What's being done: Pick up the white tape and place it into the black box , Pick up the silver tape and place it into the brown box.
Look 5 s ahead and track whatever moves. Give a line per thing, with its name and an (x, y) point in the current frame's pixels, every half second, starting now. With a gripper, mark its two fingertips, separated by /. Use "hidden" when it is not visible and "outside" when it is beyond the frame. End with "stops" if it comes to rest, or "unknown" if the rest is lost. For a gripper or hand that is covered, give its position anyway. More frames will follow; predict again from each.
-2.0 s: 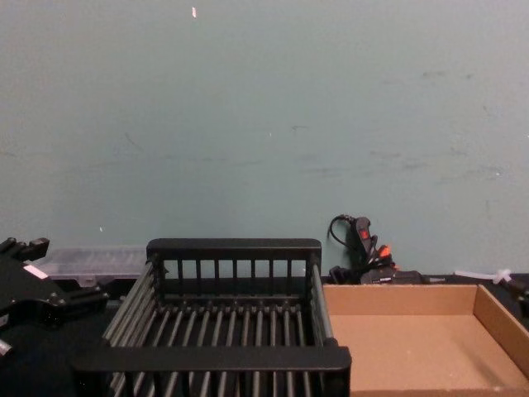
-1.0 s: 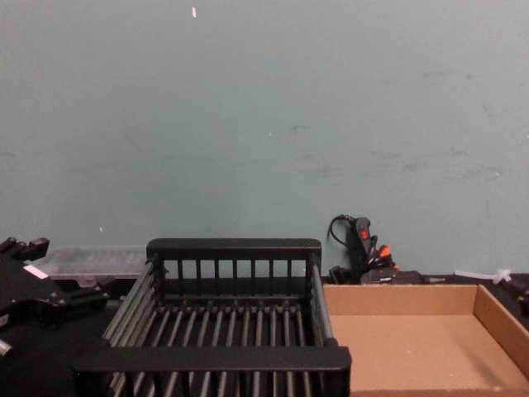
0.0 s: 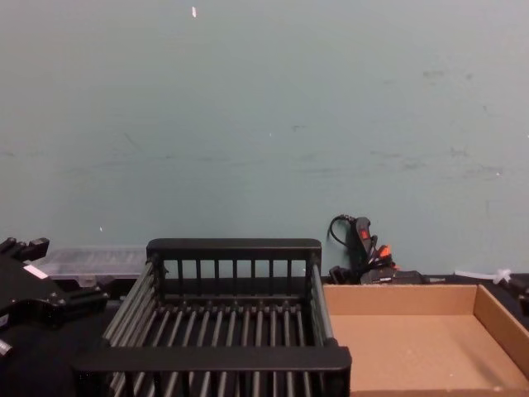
robot's right gripper: (514, 276)/outside (513, 270)/outside (507, 275)/outside (507, 329)/outside outside outside outside outside outside outside outside

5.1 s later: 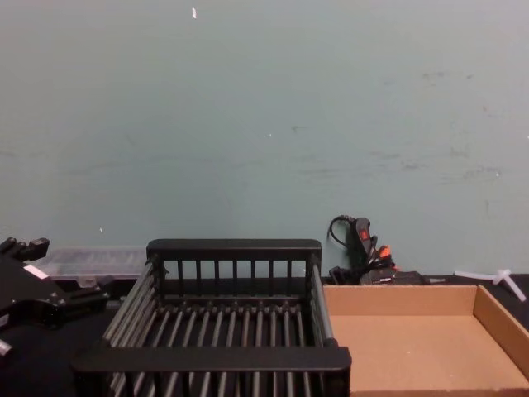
silver tape roll: hidden (508, 388) (480, 353) (453, 318) (432, 293) (437, 307) (443, 321) stops
robot's right gripper: outside (521, 357)/outside (502, 261)/(512, 256) (466, 238)/(475, 232) (438, 267)/(446, 261) (435, 266)/(449, 257) (420, 275)/(460, 248) (415, 275)/(468, 241) (426, 262)/(481, 229) (421, 317)/(477, 288) outside/(455, 393)

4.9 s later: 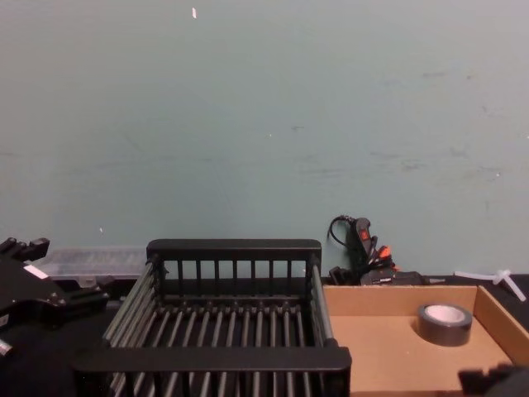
robot's right gripper: outside/(460, 373) outside outside outside outside outside outside outside outside outside outside

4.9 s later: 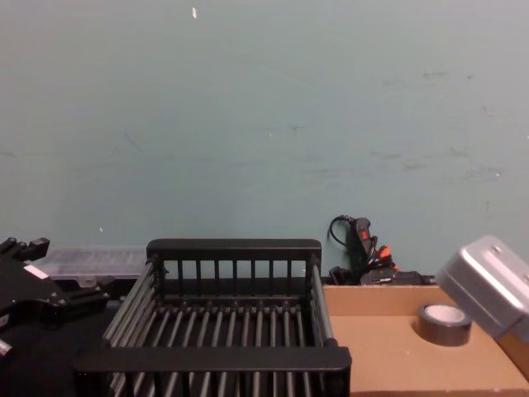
white tape roll: hidden hidden hidden (344, 343) (318, 291) (285, 260) (248, 261) (241, 274) (238, 294) (246, 332) (246, 332)
robot's right gripper: outside outside (370, 395)/(376, 391) (372, 283)/(378, 278) (352, 231)/(358, 227) (304, 217)/(310, 213) (265, 230)/(271, 226) (255, 248)/(260, 244) (254, 248)/(263, 241) (241, 256)/(271, 234) (233, 262)/(279, 228)

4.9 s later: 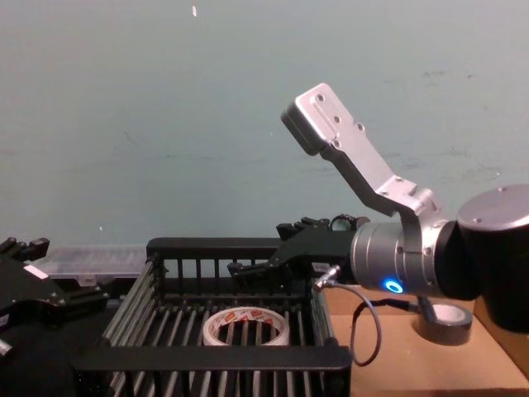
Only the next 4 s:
robot's right gripper: (233, 262)/(279, 228) (249, 257)/(297, 224) (320, 235)/(372, 204) (411, 260)/(467, 231) (442, 300)/(500, 273) stops

